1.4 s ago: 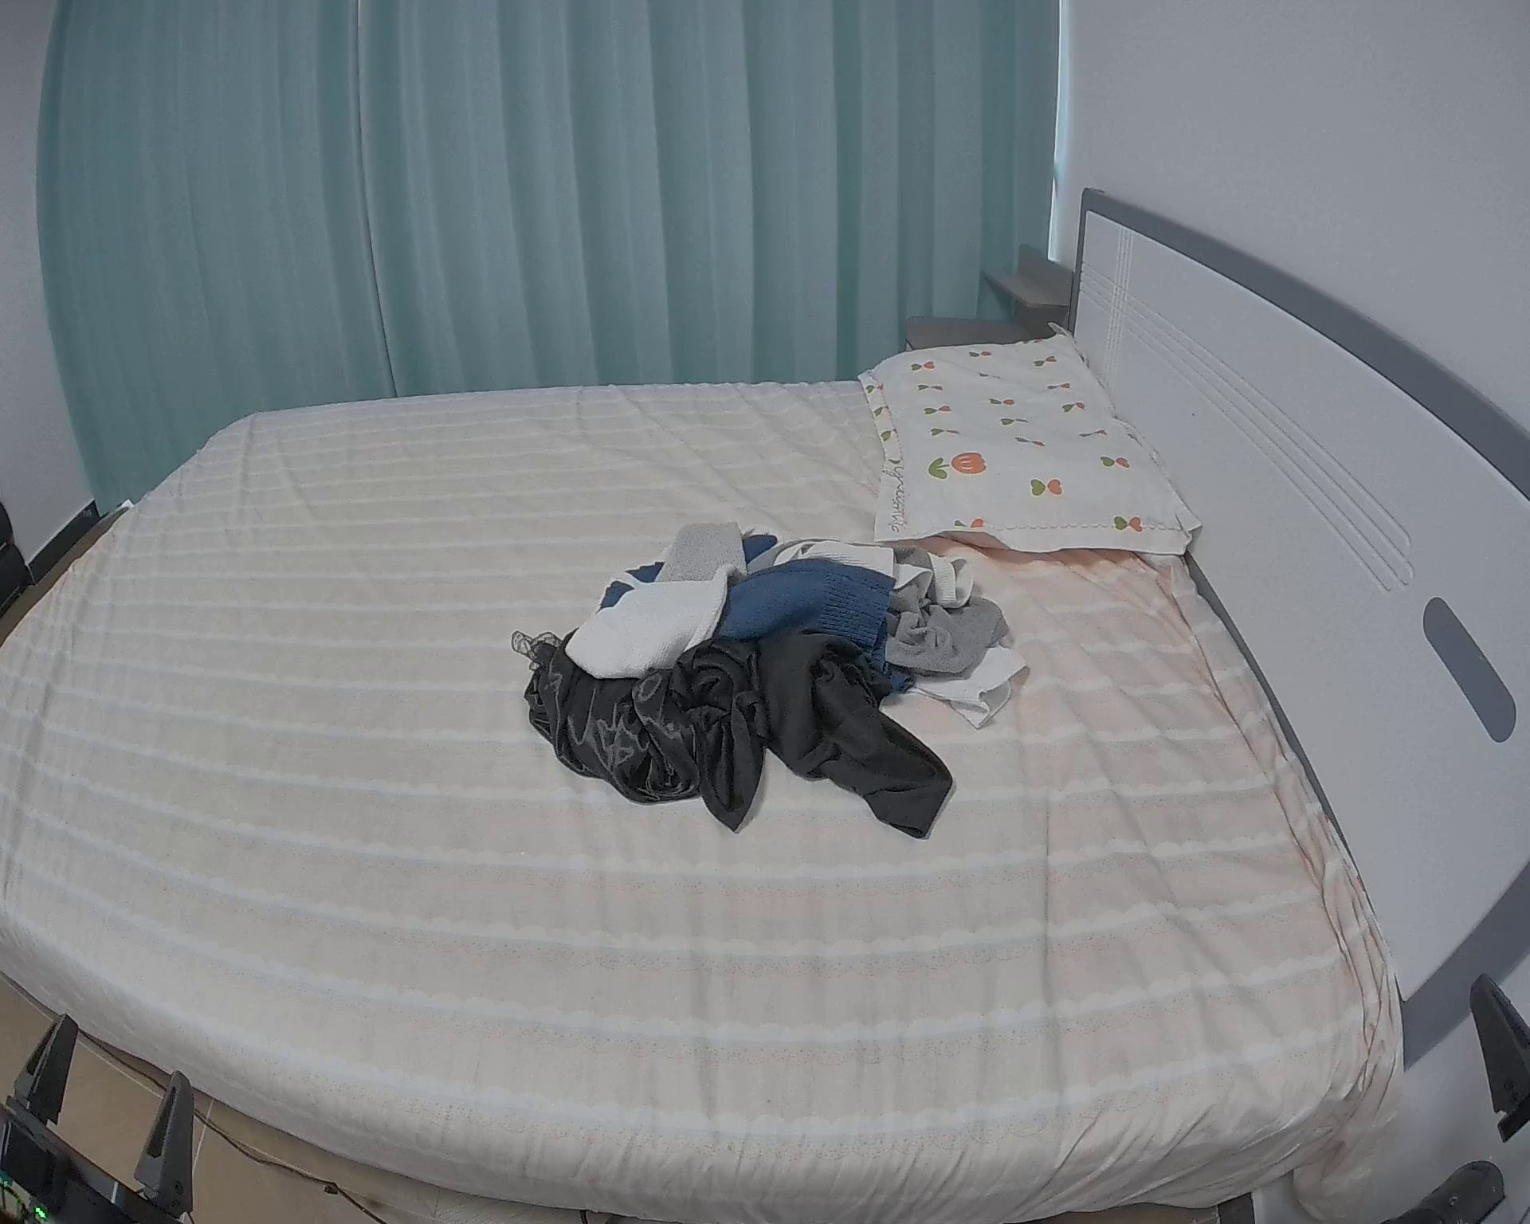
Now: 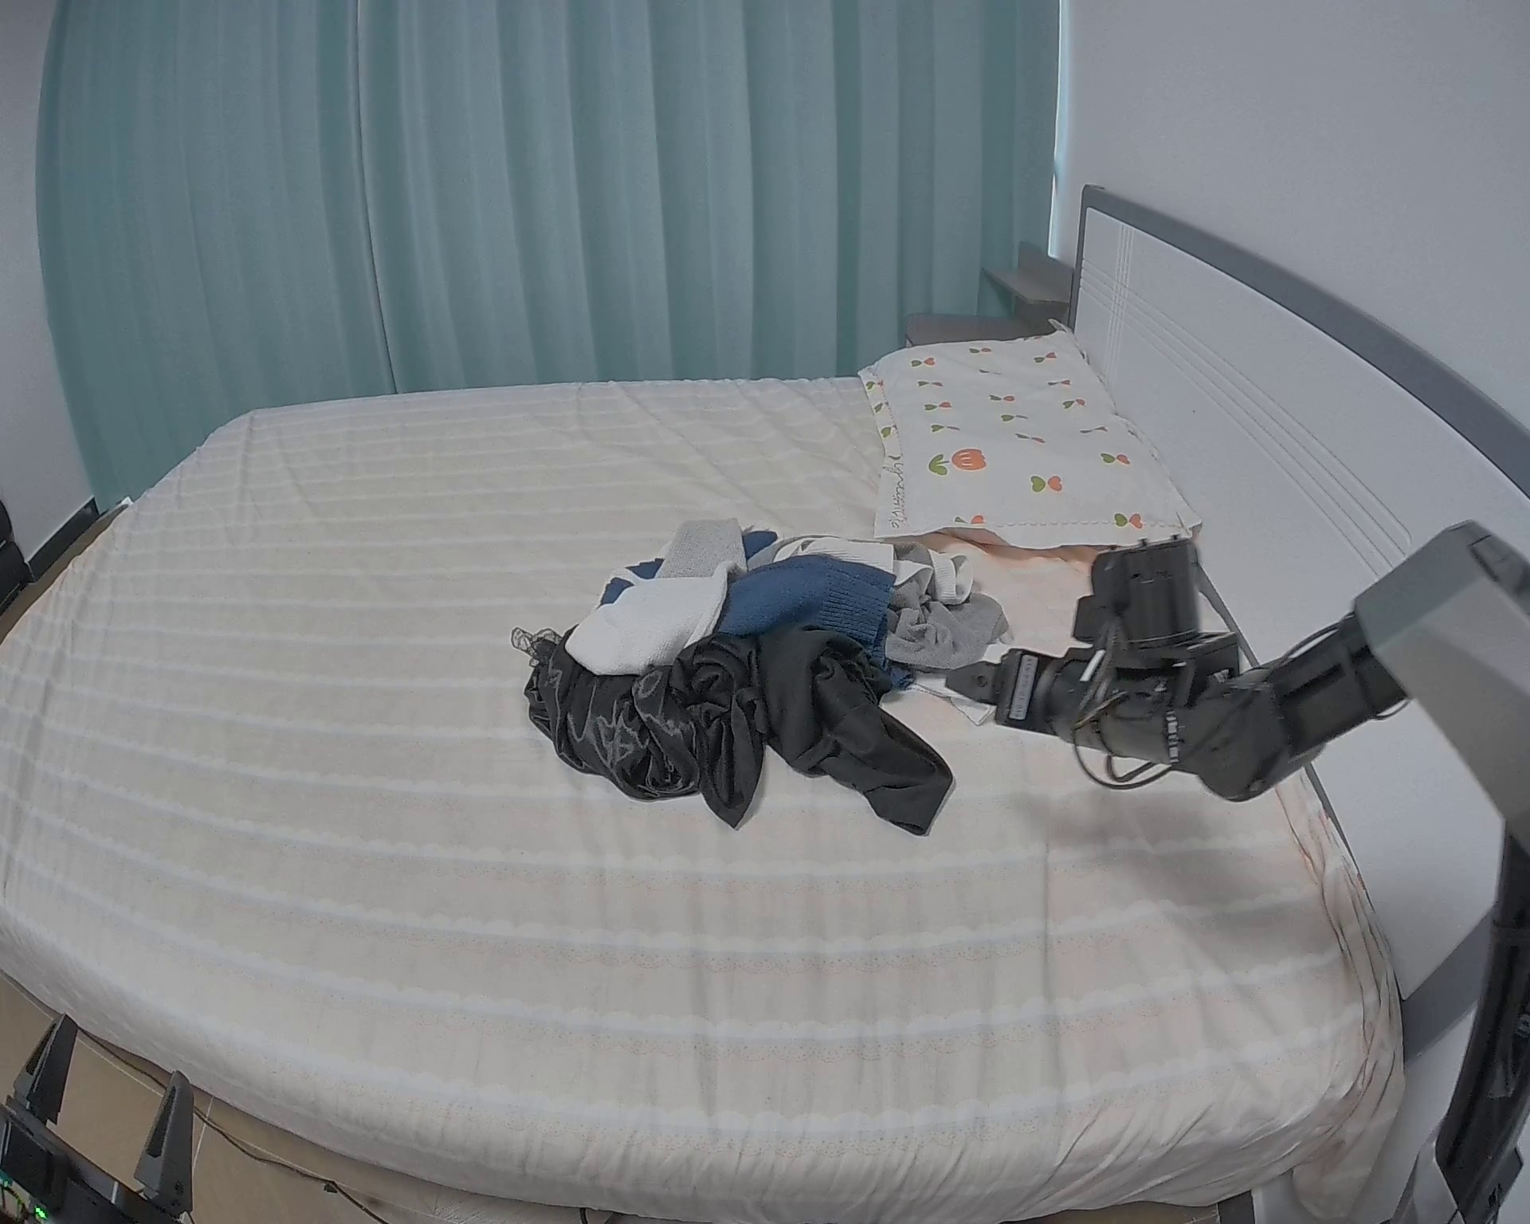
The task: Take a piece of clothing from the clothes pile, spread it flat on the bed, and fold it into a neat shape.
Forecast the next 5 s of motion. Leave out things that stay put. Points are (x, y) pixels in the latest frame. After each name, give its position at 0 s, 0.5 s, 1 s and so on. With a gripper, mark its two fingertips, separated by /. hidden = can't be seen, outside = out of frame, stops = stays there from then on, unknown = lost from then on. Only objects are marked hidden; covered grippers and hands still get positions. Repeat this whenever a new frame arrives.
black T-shirt: (803, 715) (803, 714) (803, 713) (806, 717) (813, 729) (831, 749) (864, 782) (898, 815) (942, 821) (957, 831) (946, 852)
robot's left gripper: (71, 1019)/(180, 1076) (71, 1019)/(179, 1076) (71, 1019)/(179, 1076) (71, 1019)/(179, 1076) (72, 1020)/(179, 1076) (14, 961)/(103, 1014) (82, 817)/(167, 840) (354, 770)/(470, 748) (615, 797)/(725, 756) (697, 859)/(794, 802) (757, 848)/(846, 775)
robot's right gripper: (954, 673)/(1052, 696) (872, 717)/(965, 739) (862, 738)/(950, 764) (890, 757)/(914, 764) (913, 776)/(919, 778) (962, 850)/(968, 852) (1025, 911)/(1030, 913) (1062, 937)/(1067, 940) (1123, 837)/(1126, 841) (1069, 689)/(1072, 693) (1007, 721)/(1009, 724)

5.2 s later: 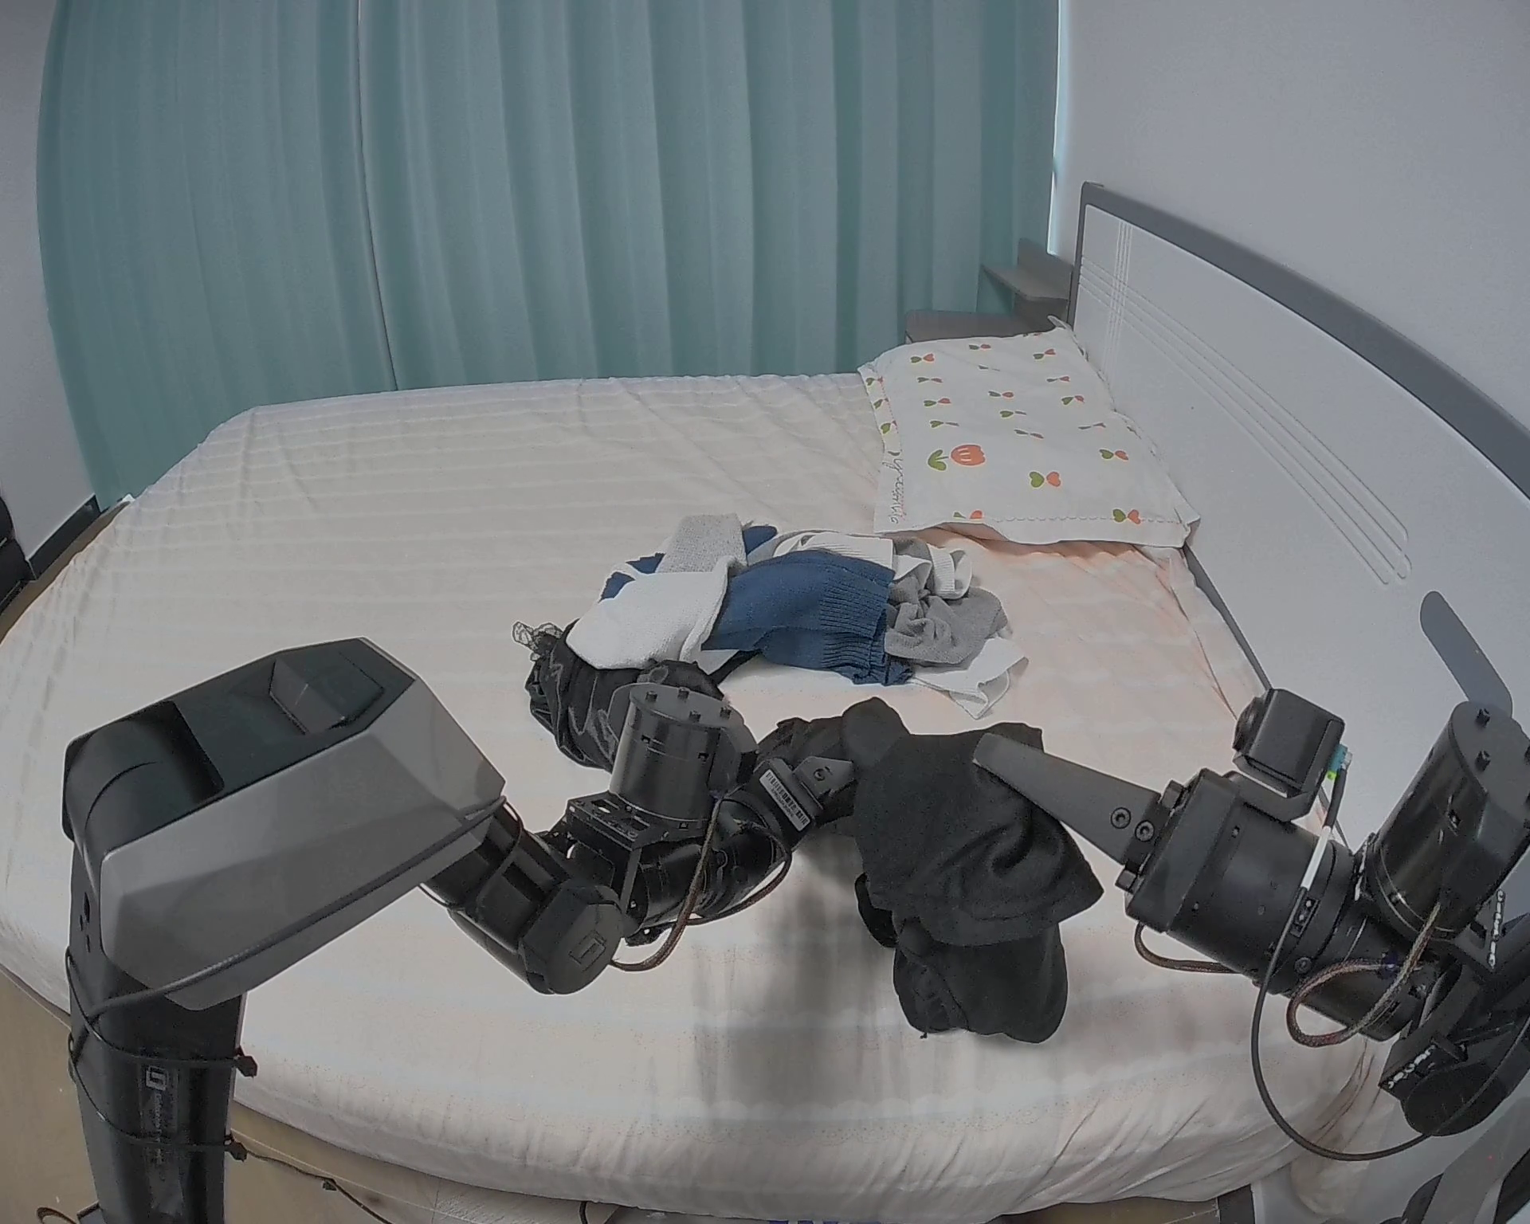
black T-shirt: (942, 856) (954, 832) (966, 808) (952, 821) (921, 857) (889, 894) (874, 904) (870, 894) (868, 888) (864, 872) (880, 874)
robot's left gripper: (771, 853)/(854, 774) (775, 858)/(841, 767) (772, 855)/(835, 771) (770, 863)/(775, 857) (698, 737)/(704, 730) (622, 776)/(627, 768) (618, 819)/(622, 811) (614, 829)/(619, 822) (623, 838)/(627, 831) (612, 831)/(617, 823) (609, 826)/(613, 819)
robot's right gripper: (996, 735)/(999, 737) (1002, 721)/(1004, 722) (1080, 557)/(1077, 560) (1054, 578)/(1053, 582) (1039, 536)/(1041, 540) (1054, 691)/(1058, 695) (1052, 750)/(1056, 754) stops

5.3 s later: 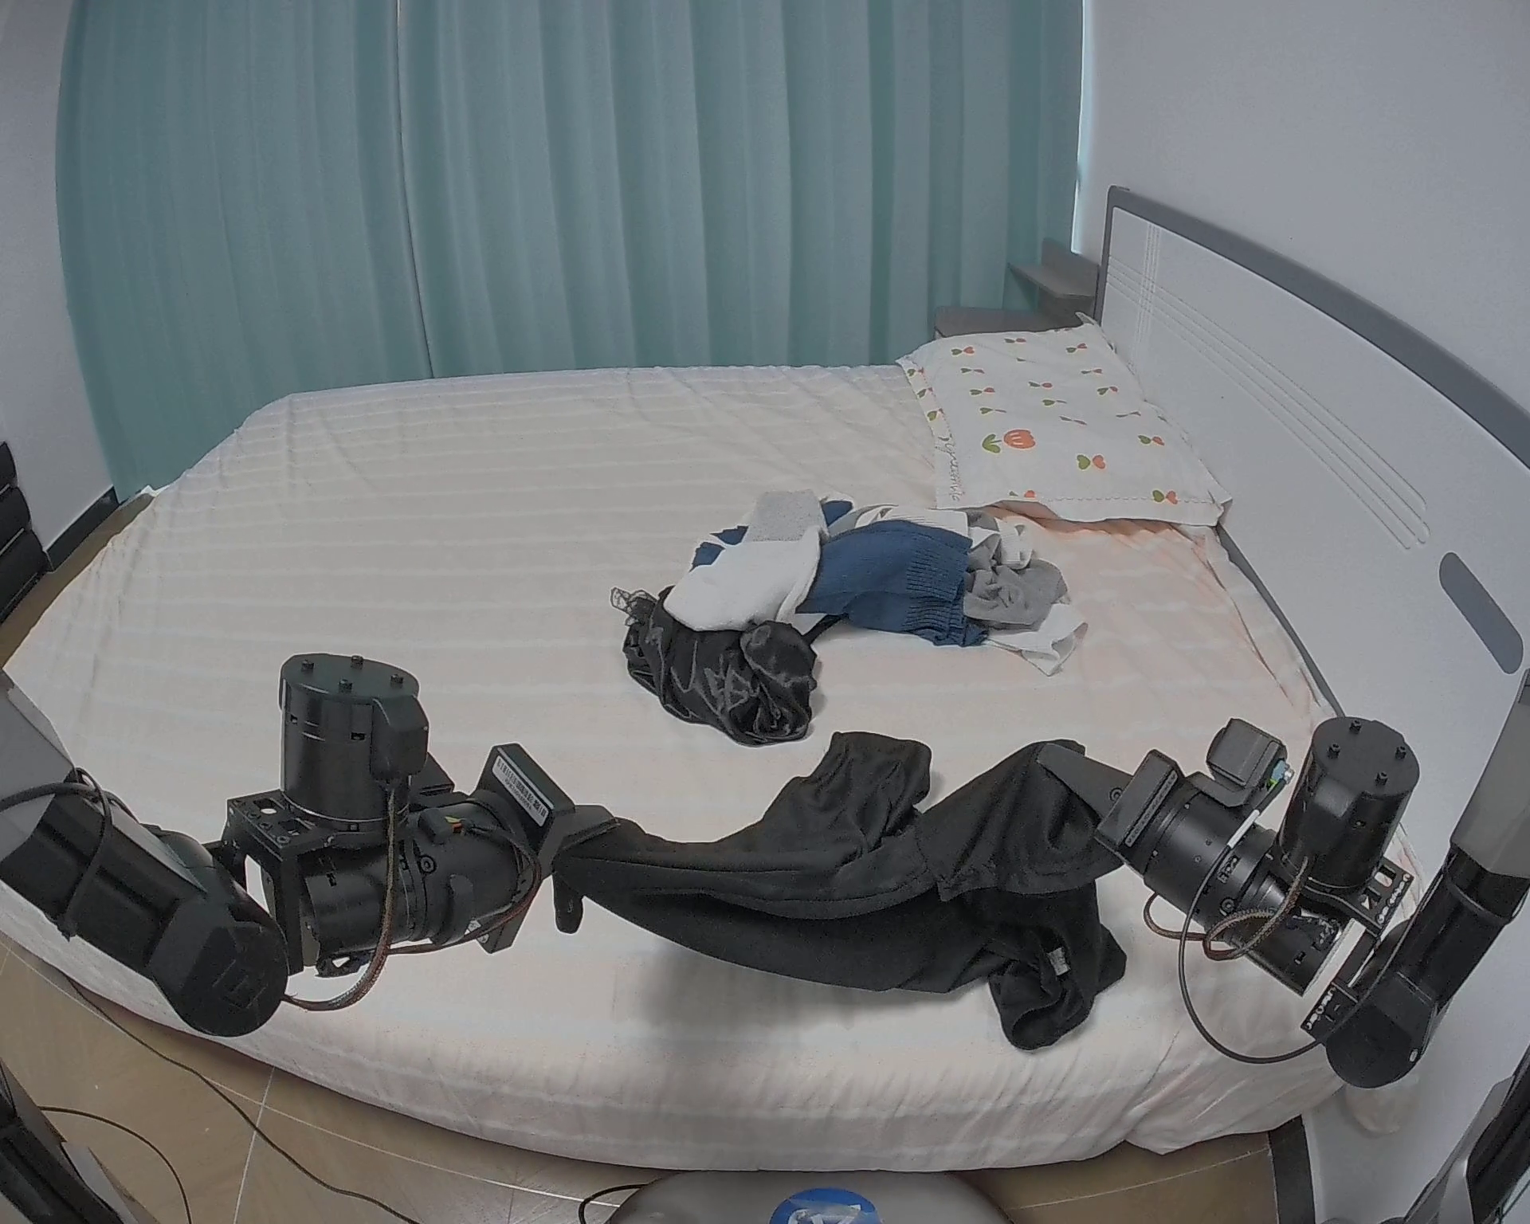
black T-shirt: (889, 885) (909, 892) (918, 889) (925, 891) (929, 891) (930, 891) (932, 895) (936, 880) (943, 852) (916, 653) (870, 679)
robot's left gripper: (609, 826)/(613, 818) (605, 821)/(610, 813) (605, 818)/(609, 810) (604, 827)/(608, 819) (602, 828)/(606, 820) (599, 830)/(603, 822) (599, 833)/(603, 826) (611, 848)/(616, 841) (583, 845)/(588, 837) (465, 506)/(468, 494) (506, 521)/(510, 511)
robot's right gripper: (1052, 744)/(1056, 748) (1054, 738)/(1058, 742) (1053, 740)/(1057, 744) (1051, 738)/(1055, 742) (1050, 732)/(1054, 736) (1053, 726)/(1056, 730) (1059, 726)/(1063, 730) (1072, 734)/(1075, 738) (1167, 658)/(1168, 661) (1341, 105)/(1340, 116) (1147, 252)/(1150, 260)

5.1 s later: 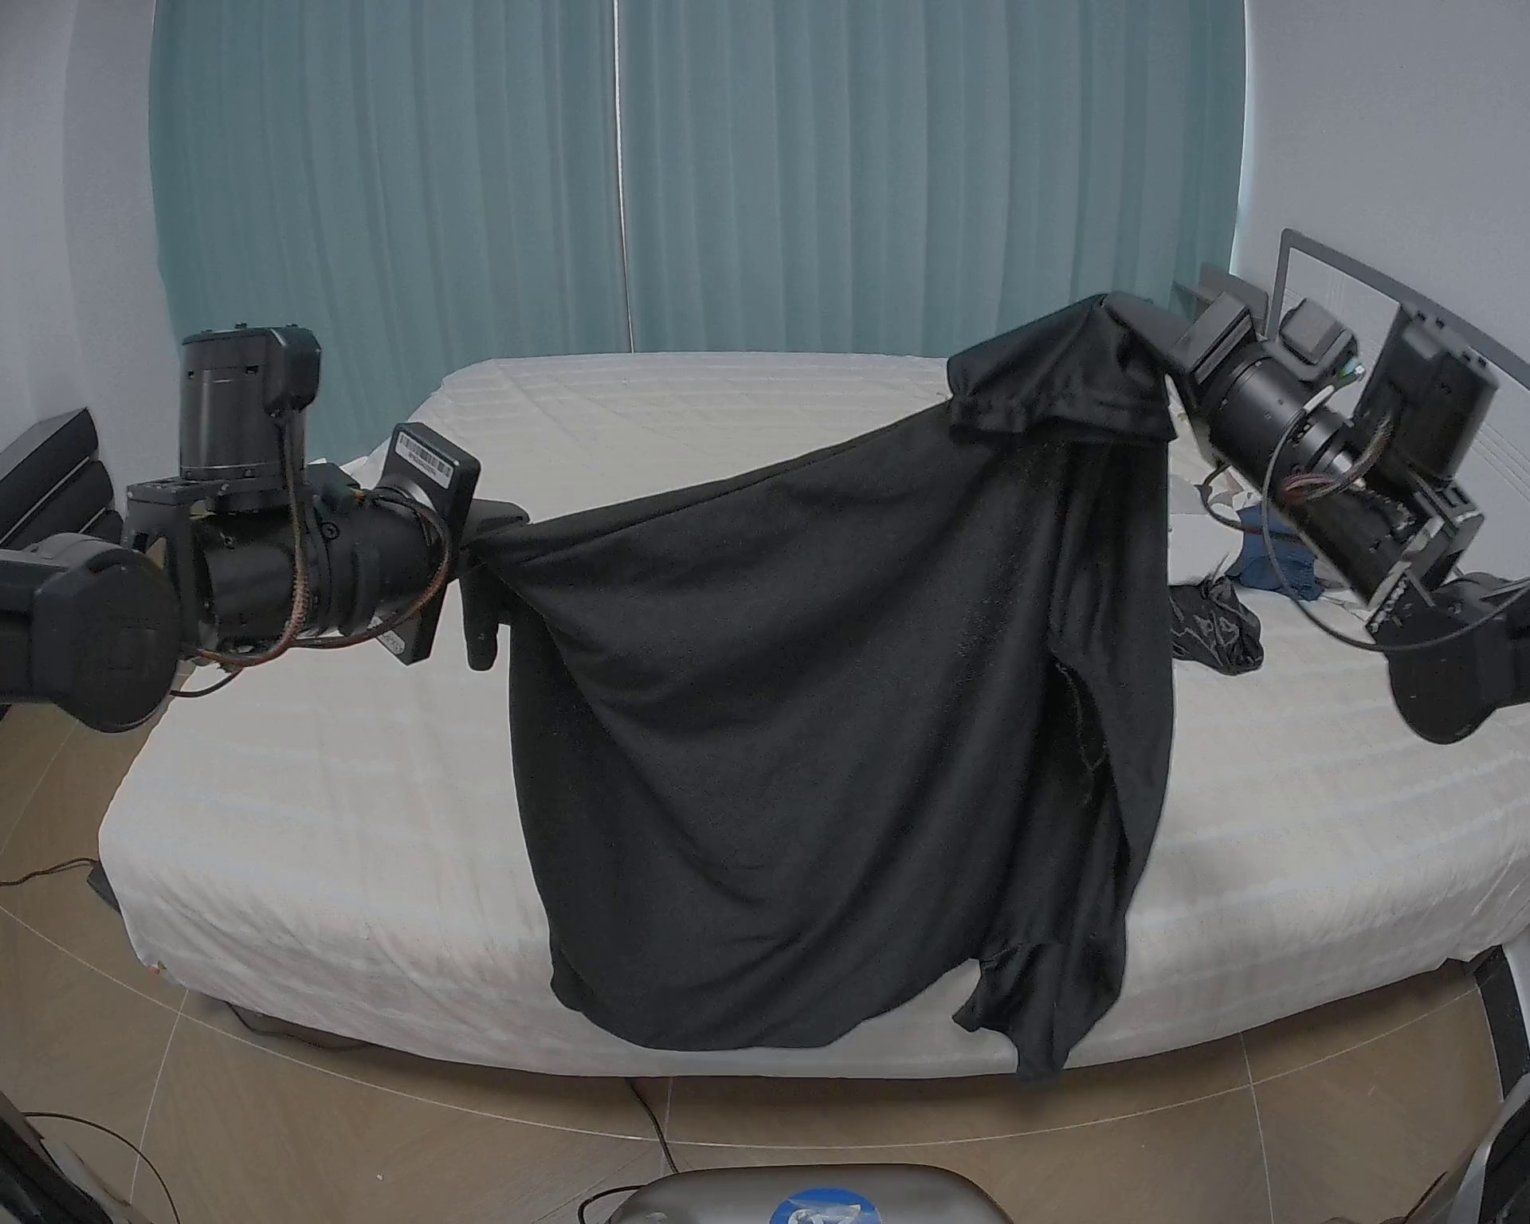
black T-shirt: (861, 698) (847, 802) (839, 874) (837, 930) (837, 942) stops
robot's left gripper: (519, 529)/(523, 519) (573, 567)/(577, 559) (603, 604)/(607, 593) (578, 703)/(613, 602) (543, 743)/(582, 648) (512, 867)/(563, 773) (496, 1040)/(578, 971) (493, 1081)/(596, 1038) (518, 1092)/(554, 1085) (489, 1102)/(495, 1101) (422, 1096)/(500, 1084)
robot's right gripper: (1121, 297)/(1124, 304) (1088, 409)/(1091, 414) (1063, 497)/(1069, 504) (1008, 619)/(1078, 660) (1061, 667)/(1134, 702) (1066, 720)/(1141, 752) (1064, 797)/(1145, 823) (1068, 820)/(1149, 844) (1056, 810)/(1136, 833) (1030, 814)/(1111, 836) (965, 812)/(1050, 827)

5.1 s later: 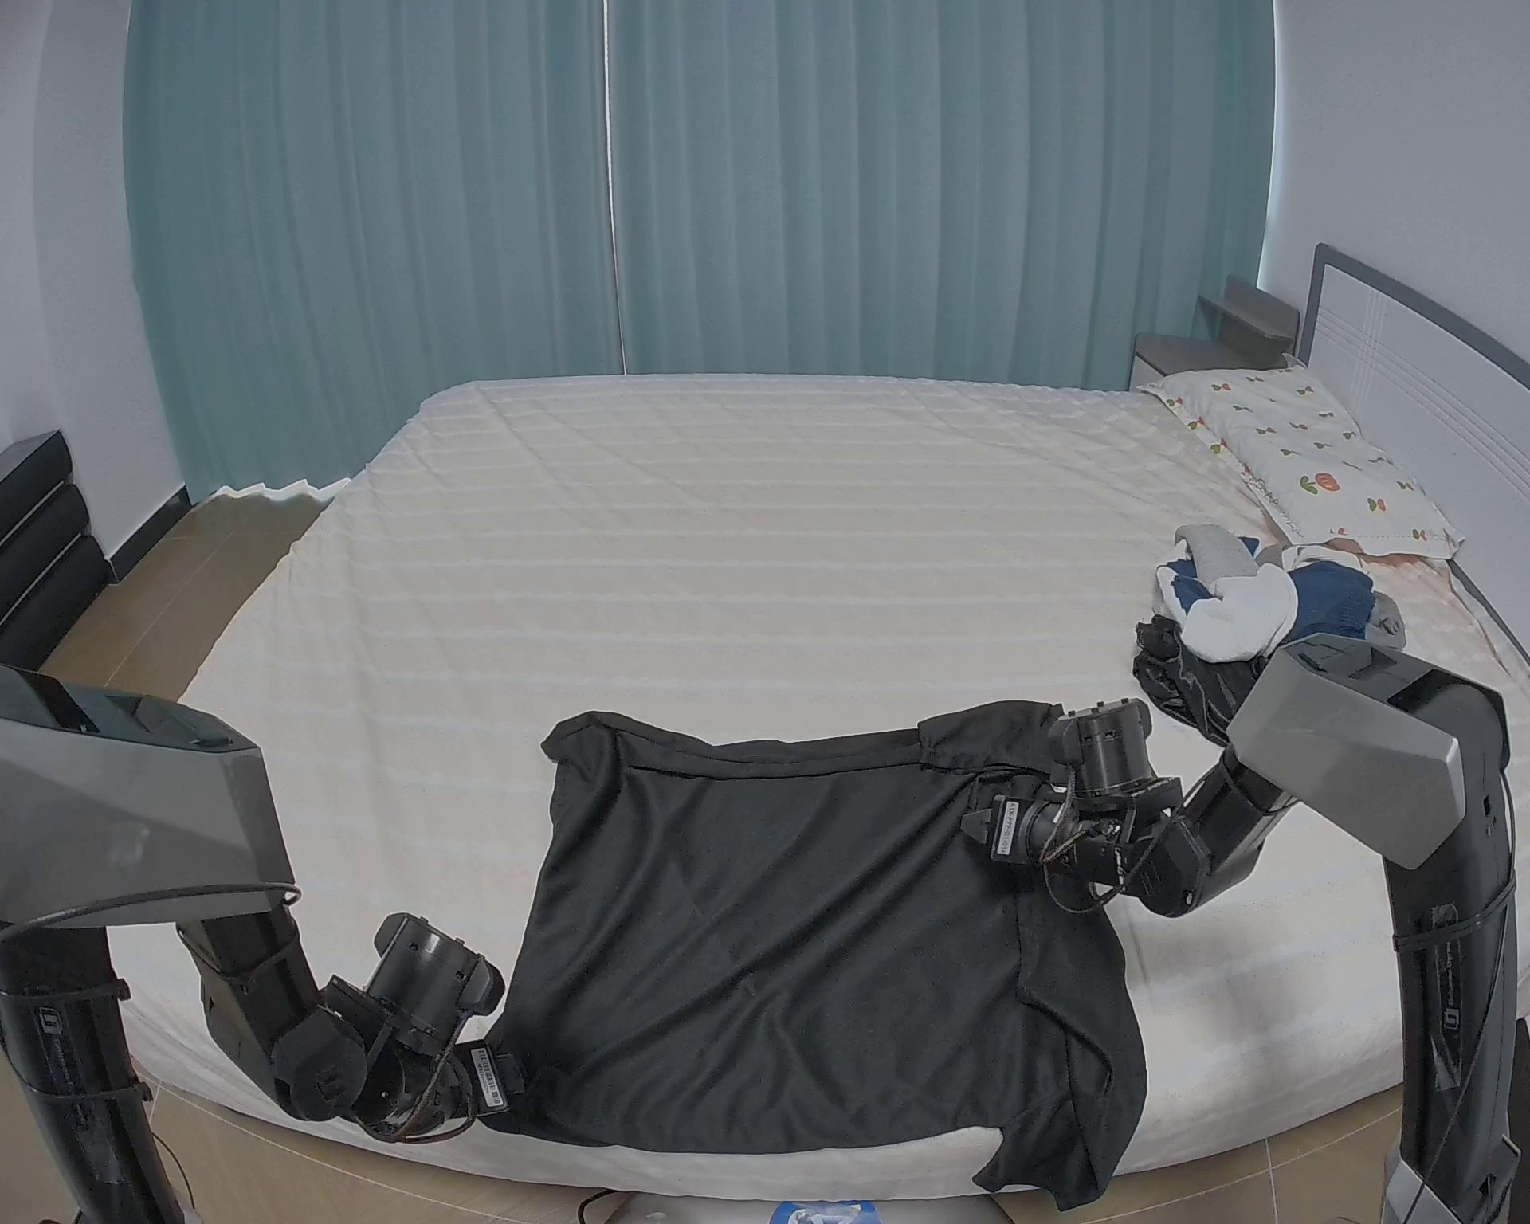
robot's left gripper: (410, 1096)/(516, 1079) (419, 1062)/(519, 1026) (412, 1069)/(510, 1030) (367, 1092)/(476, 1069) (381, 1063)/(485, 1028) (393, 1056)/(494, 1014) (393, 1062)/(493, 1020) (401, 1067)/(497, 1020) (404, 1052)/(492, 995) stops
robot's right gripper: (971, 811)/(1036, 821) (1052, 785)/(1057, 786) (1083, 767)/(1153, 795) (1029, 829)/(1113, 846) (1034, 936)/(1127, 921) (1125, 891)/(1207, 891) (1213, 868)/(1285, 883) (1184, 813)/(1255, 834) (1054, 791)/(1139, 800) (990, 784)/(1082, 774) (1063, 755)/(1149, 757)

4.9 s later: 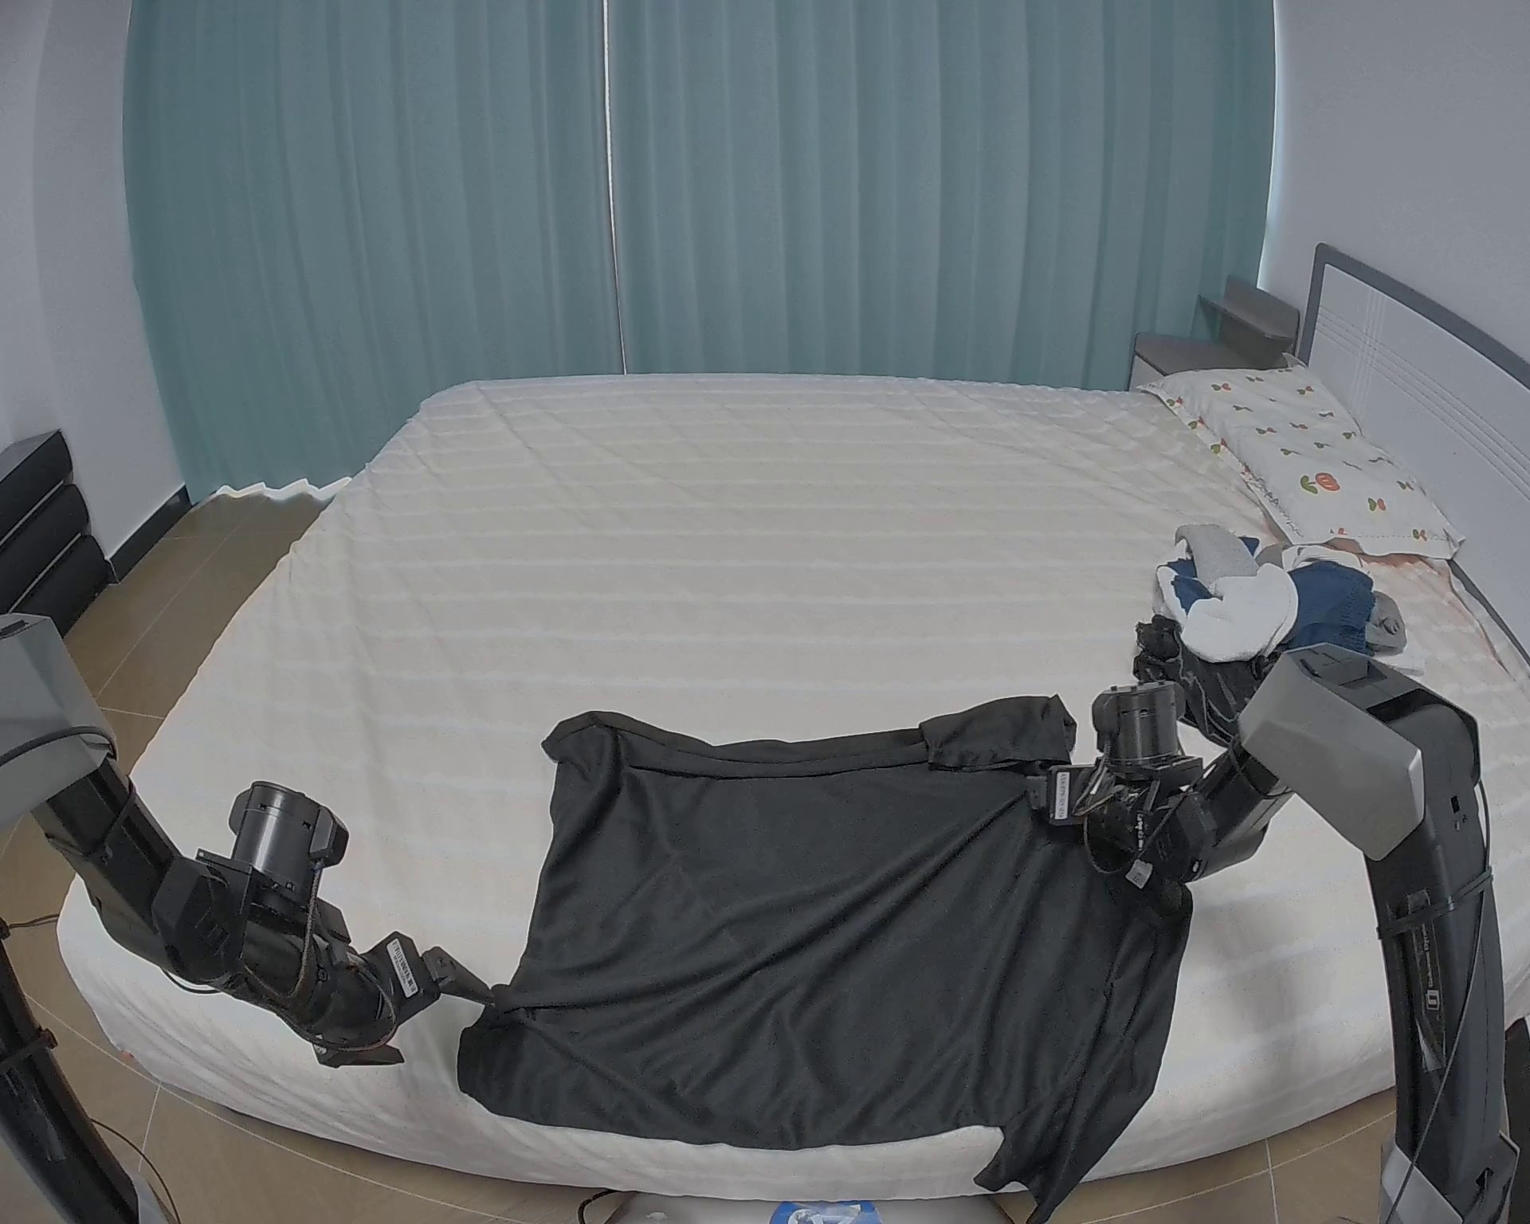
robot's left gripper: (404, 1054)/(490, 996) (404, 1056)/(490, 999) (404, 1056)/(490, 998) (423, 895)/(495, 813) (494, 740)/(556, 660) (559, 740)/(613, 663) (552, 744)/(606, 672) (557, 759)/(616, 698) (570, 725)/(574, 722) (523, 706)/(526, 702) (496, 688)/(499, 684)
robot's right gripper: (1042, 770)/(1131, 768) (1125, 747)/(1204, 758) (1157, 718)/(1224, 750) (1158, 731)/(1220, 775) (1178, 766)/(1236, 820) (1180, 762)/(1231, 824) (1170, 773)/(1222, 833) (1160, 780)/(1214, 839) (1152, 786)/(1208, 843) (1151, 794)/(1207, 851) (1148, 806)/(1209, 853)

